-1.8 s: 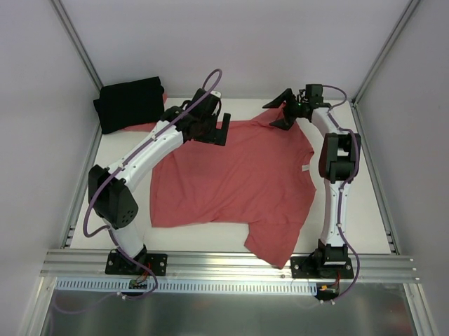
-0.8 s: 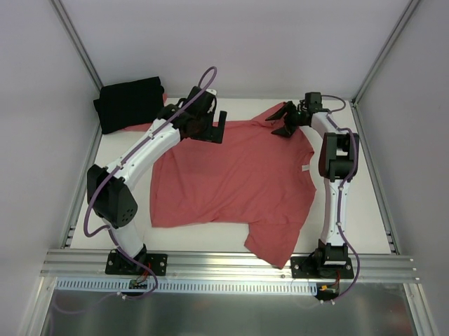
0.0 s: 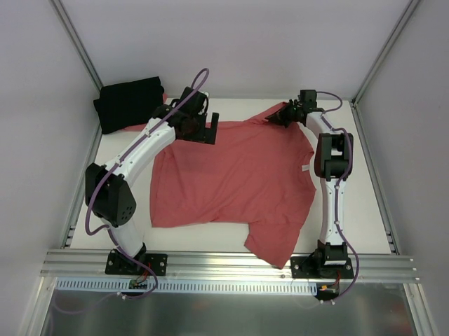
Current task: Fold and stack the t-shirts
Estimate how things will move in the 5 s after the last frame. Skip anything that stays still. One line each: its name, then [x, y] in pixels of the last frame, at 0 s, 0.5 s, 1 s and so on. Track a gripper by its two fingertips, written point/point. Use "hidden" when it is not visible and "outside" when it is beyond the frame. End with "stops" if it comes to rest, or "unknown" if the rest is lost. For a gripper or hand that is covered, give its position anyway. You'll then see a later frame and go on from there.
red t-shirt: [237, 178] [237, 178] [237, 176] [237, 176] [237, 176] [237, 176] [238, 176] [241, 177] [248, 177] [258, 178] [259, 178]
robot's left gripper: [187, 138]/[212, 142] [186, 142]/[211, 146] [185, 146]/[209, 150] [188, 141]/[212, 142] [201, 146]/[222, 144] [199, 152]/[220, 149] [196, 159]/[217, 155] [197, 160]/[218, 156] [202, 161]/[221, 155] [195, 160]/[214, 153] [200, 126]/[218, 117]
robot's right gripper: [266, 119]/[266, 119] [256, 108]/[256, 108] [256, 89]/[261, 104] [290, 80]/[301, 92] [278, 134]/[291, 147] [273, 143]/[287, 156] [280, 146]/[295, 159] [282, 147]/[298, 159] [297, 147]/[312, 161] [308, 152]/[323, 166] [316, 106]/[329, 122]

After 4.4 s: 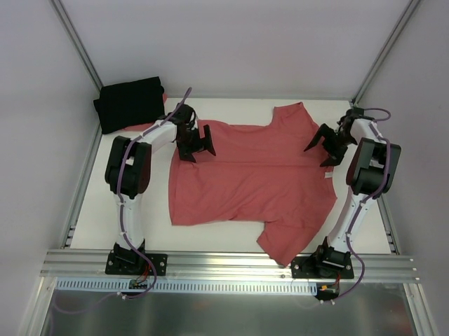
robot's left gripper: [195, 161]/[215, 154] [199, 138]/[217, 129] [203, 106]/[218, 97] [204, 111]/[219, 103] [199, 113]/[214, 107] [197, 115]/[213, 110] [197, 115]/[213, 110] [194, 115]/[210, 109] stops
robot's right gripper: [306, 151]/[321, 165] [314, 121]/[328, 137] [311, 83]/[317, 99] [305, 95]/[306, 111] [318, 96]/[327, 111] [313, 99]/[325, 111] [307, 105]/[318, 118] [301, 103]/[311, 115] [300, 108]/[305, 114] [302, 116]/[302, 116] [299, 121]/[306, 130]

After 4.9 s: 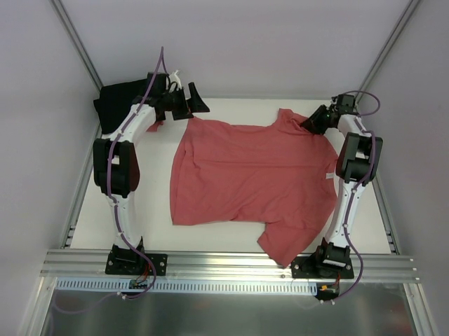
robot's left gripper: [194, 116]/[209, 109] [194, 117]/[209, 111] [194, 117]/[209, 111] [194, 117]/[209, 111] [194, 118]/[209, 111] [193, 119]/[208, 113] [183, 121]/[200, 114] [184, 119]/[200, 112] [184, 119]/[200, 112] [191, 121]/[201, 115] [198, 122]/[198, 122]
robot's right gripper: [301, 126]/[304, 129] [298, 113]/[310, 125] [300, 110]/[311, 122] [303, 110]/[310, 118] [305, 114]/[305, 114] [310, 108]/[310, 108] [312, 107]/[312, 107] [313, 110]/[313, 110] [312, 113]/[312, 113] stops

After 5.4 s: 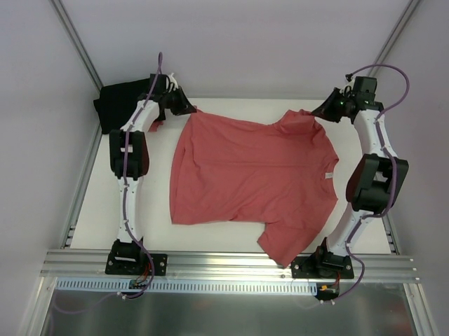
red t-shirt: [257, 177] [251, 180] [250, 185] [252, 188] [253, 190] [254, 190] [254, 190] [254, 190] [254, 190] [253, 189] [250, 186]
robot's left gripper: [195, 111]/[196, 110] [195, 112]/[195, 112] [198, 121]/[198, 121] [196, 121]/[197, 121] [193, 144]/[194, 144] [179, 172]/[199, 170] [169, 163]/[192, 160] [194, 161]/[210, 155] [188, 178]/[204, 171] [191, 174]/[192, 174] [188, 114]/[188, 113]
robot's right gripper: [313, 113]/[313, 113] [313, 135]/[313, 135] [308, 163]/[308, 163] [300, 171]/[318, 182] [307, 139]/[325, 152] [305, 139]/[321, 152] stops

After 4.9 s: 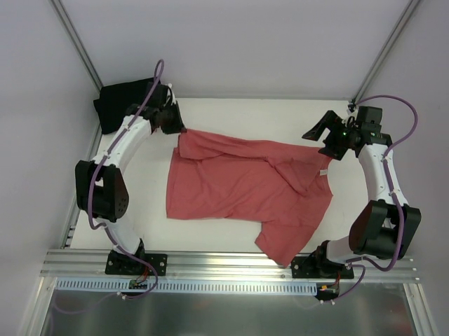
robot's left gripper: [186, 131]/[186, 130] [191, 118]/[191, 118] [191, 142]/[192, 142] [190, 161]/[191, 161] [179, 165]/[200, 164] [186, 142]/[207, 141] [180, 179]/[199, 177] [179, 182]/[198, 181] [185, 173]/[203, 175] [191, 165]/[191, 165] [193, 127]/[194, 128]
robot's right gripper: [303, 136]/[319, 150] [304, 137]/[319, 151] [303, 138]/[319, 151] [303, 138]/[318, 152] [302, 140]/[318, 153] [301, 150]/[317, 163] [299, 148]/[315, 162] stops

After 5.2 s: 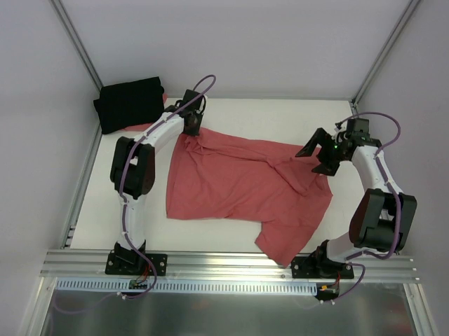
red t-shirt: [251, 187] [251, 187] [251, 187] [251, 187] [254, 180] [254, 181] [254, 181] [254, 181] [254, 180] [253, 179] [248, 176]
robot's left gripper: [191, 134]/[192, 134] [172, 124]/[194, 125] [164, 124]/[187, 125] [165, 124]/[189, 125] [165, 127]/[189, 128] [171, 138]/[194, 138] [191, 143]/[210, 138] [201, 131]/[205, 130] [199, 120]/[200, 120] [189, 109]/[190, 109] [183, 105]/[183, 105]
robot's right gripper: [296, 155]/[312, 170] [288, 154]/[303, 167] [283, 151]/[285, 153] [285, 148]/[285, 148] [300, 99]/[300, 99] [290, 110]/[290, 110] [288, 115]/[288, 115] [289, 113]/[289, 113] [290, 113]/[290, 113] [293, 114]/[293, 114] [298, 111]/[298, 111]

